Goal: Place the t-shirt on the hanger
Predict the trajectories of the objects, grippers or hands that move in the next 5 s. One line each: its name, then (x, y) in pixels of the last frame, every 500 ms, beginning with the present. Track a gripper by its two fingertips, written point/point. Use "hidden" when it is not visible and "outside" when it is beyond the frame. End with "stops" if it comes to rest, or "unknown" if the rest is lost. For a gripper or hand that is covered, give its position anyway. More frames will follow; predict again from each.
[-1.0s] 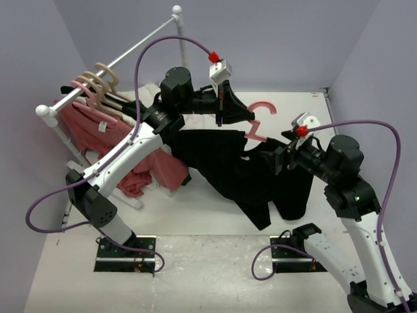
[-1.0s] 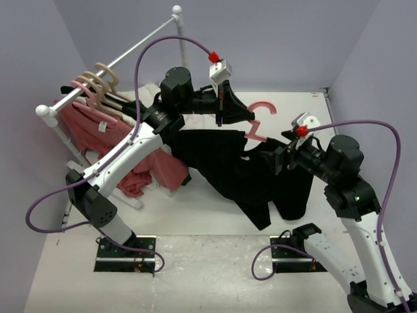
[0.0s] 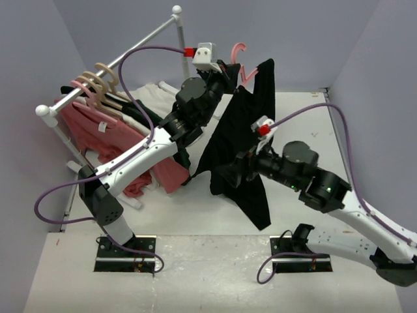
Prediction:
pink hanger: (245, 87) (235, 81) (229, 79) (222, 78) (225, 85) (227, 93) (225, 92) (222, 89) (217, 88) (216, 90) (214, 92)
black t-shirt: (240, 148) (238, 145) (233, 145) (227, 145) (229, 151) (233, 155) (235, 151) (234, 148) (232, 144) (231, 141) (225, 138)
robot's left gripper: (238, 64)/(238, 64) (227, 59)/(227, 59) (223, 54)/(223, 54) (216, 53)/(217, 53) (229, 64)/(230, 64) (227, 70)/(227, 70) (225, 73)/(225, 73) (220, 71)/(220, 71) (215, 71)/(215, 71) (187, 59)/(213, 63) (147, 76)/(180, 80)
robot's right gripper: (216, 167)/(234, 150) (216, 156)/(216, 156) (226, 181)/(227, 181) (227, 170)/(246, 161) (214, 132)/(238, 130) (231, 120)/(242, 120) (225, 119)/(236, 117) (231, 111)/(239, 110) (227, 108)/(229, 107) (230, 113)/(232, 112) (230, 113)/(231, 113)

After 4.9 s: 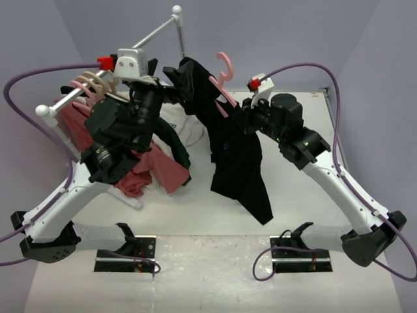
pink hanger: (220, 95) (199, 84) (176, 69) (161, 66) (158, 64) (158, 67) stops
black t-shirt: (229, 139) (216, 135) (196, 122) (185, 117) (182, 115) (182, 116) (181, 119) stops
robot's left gripper: (157, 58)/(190, 60) (125, 127)/(153, 135) (137, 164)/(159, 176) (134, 163)/(157, 175) (134, 162)/(157, 174) (134, 162)/(157, 173) (133, 161)/(157, 170) (119, 160)/(146, 158) (95, 164)/(121, 155) (89, 164)/(115, 154) (93, 163)/(119, 154)
robot's right gripper: (234, 114)/(235, 114) (212, 101)/(213, 101) (189, 78)/(190, 77) (176, 83)/(177, 82) (172, 80)/(173, 79) (172, 83)/(173, 82) (180, 89)/(199, 76) (232, 113)/(257, 109) (263, 140)/(289, 141) (298, 154)/(325, 160) (304, 160)/(330, 167)

